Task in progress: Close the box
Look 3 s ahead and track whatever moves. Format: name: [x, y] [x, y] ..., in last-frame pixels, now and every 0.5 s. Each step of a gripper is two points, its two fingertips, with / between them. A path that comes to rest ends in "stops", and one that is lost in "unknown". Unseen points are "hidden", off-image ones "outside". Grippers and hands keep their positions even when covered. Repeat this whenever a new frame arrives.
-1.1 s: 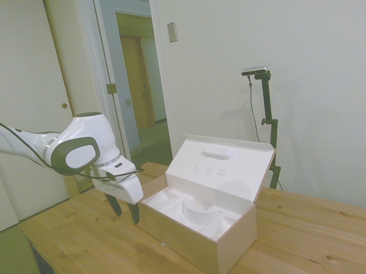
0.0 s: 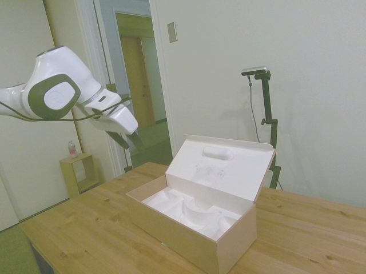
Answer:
cardboard box with hinged lid: [204, 201] [204, 201] [204, 201] [204, 201] [204, 201] [203, 200] [197, 199]
robot gripper: [128, 148]/[143, 151] [164, 119]/[181, 121] [190, 116]/[207, 117] [208, 129]/[226, 131] [218, 141]/[235, 143] [215, 144]/[235, 147] [185, 146]/[205, 152]

